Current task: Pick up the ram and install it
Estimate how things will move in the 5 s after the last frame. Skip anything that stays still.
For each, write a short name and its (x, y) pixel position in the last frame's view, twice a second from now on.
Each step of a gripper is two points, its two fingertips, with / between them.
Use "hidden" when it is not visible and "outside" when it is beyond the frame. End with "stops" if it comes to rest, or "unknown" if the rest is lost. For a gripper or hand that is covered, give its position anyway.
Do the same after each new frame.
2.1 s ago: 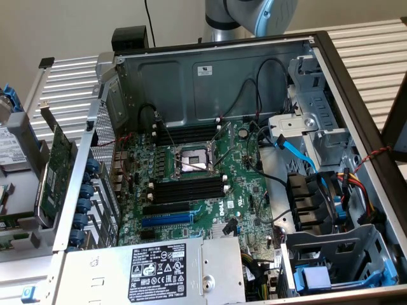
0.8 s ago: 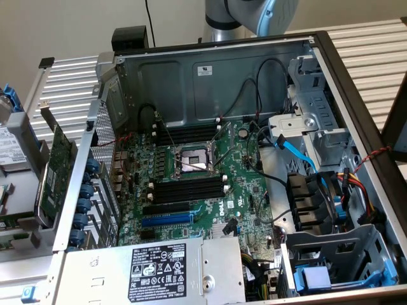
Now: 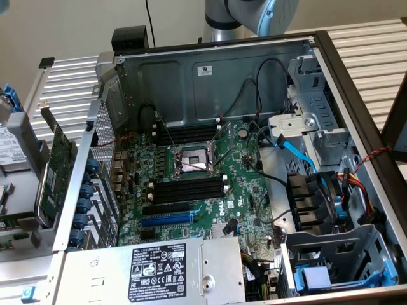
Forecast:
green RAM stick: (5, 241) (5, 241) (5, 241) (5, 241) (5, 241) (5, 241) (5, 241) (5, 241) (4, 238) (3, 233) (2, 228)

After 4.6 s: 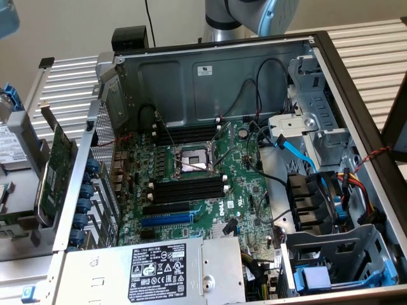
green RAM stick: (3, 233) (2, 227) (1, 222) (0, 212) (0, 201) (0, 191) (0, 182) (0, 174) (0, 167) (0, 160) (1, 154)

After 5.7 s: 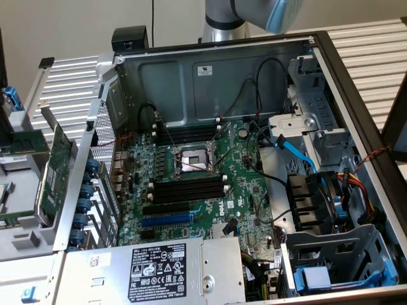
green RAM stick: (1, 144) (5, 137) (14, 131) (26, 124) (43, 121) (60, 118) (77, 115) (94, 112) (108, 109) (120, 105) (131, 101)
black robot gripper: (3, 146)/(4, 142) (10, 139)/(12, 134) (22, 132)/(24, 127) (37, 125)/(39, 121) (55, 122)/(56, 118) (73, 119)/(74, 114) (90, 116)/(91, 111) (107, 112)/(108, 108) (122, 108)/(123, 104) (135, 104)/(135, 100) (146, 101)/(146, 96)

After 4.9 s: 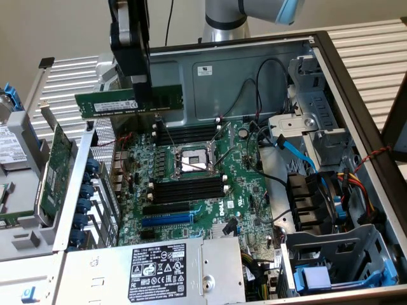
green RAM stick: (130, 102) (136, 97) (142, 93) (147, 90) (151, 86) (156, 82) (160, 79) (162, 77) (164, 75) (166, 73) (166, 73)
black robot gripper: (144, 102)/(145, 97) (150, 97)/(151, 93) (156, 93)/(156, 89) (160, 89)/(161, 85) (165, 85)/(165, 81) (169, 81)/(169, 77) (172, 77)/(172, 74) (174, 76)/(174, 72) (176, 74)/(176, 70) stops

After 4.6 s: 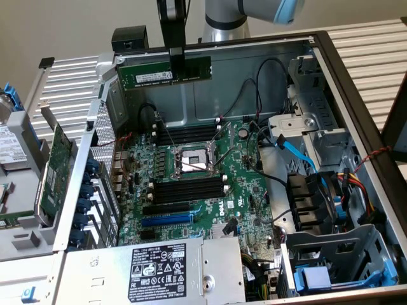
green RAM stick: (166, 73) (166, 74) (167, 74) (167, 75) (168, 75) (168, 76) (169, 77) (169, 79) (169, 81) (169, 84) (169, 86)
black robot gripper: (179, 72)/(179, 68) (179, 72)/(179, 69) (179, 73)/(179, 69) (179, 74)/(179, 70) (180, 75)/(180, 71) (180, 75)/(180, 71) (181, 76)/(181, 72) (181, 78)/(181, 75) (181, 81)/(181, 77) (181, 84)/(181, 80) (181, 86)/(181, 82)

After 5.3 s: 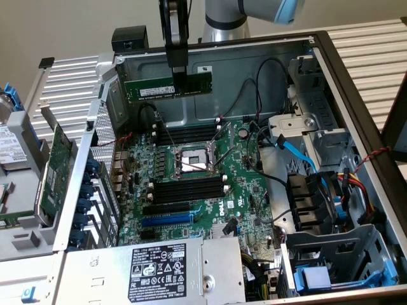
green RAM stick: (169, 88) (171, 89) (172, 92) (172, 95) (173, 100) (174, 103) (175, 106) (176, 109) (177, 112) (178, 115) (178, 117)
black robot gripper: (181, 88)/(181, 84) (182, 89)/(182, 85) (184, 92)/(184, 88) (184, 95)/(184, 91) (185, 100)/(185, 96) (185, 104)/(185, 100) (186, 107)/(186, 103) (187, 109)/(187, 105) (187, 112)/(187, 108) (188, 115)/(188, 111) (188, 117)/(188, 113)

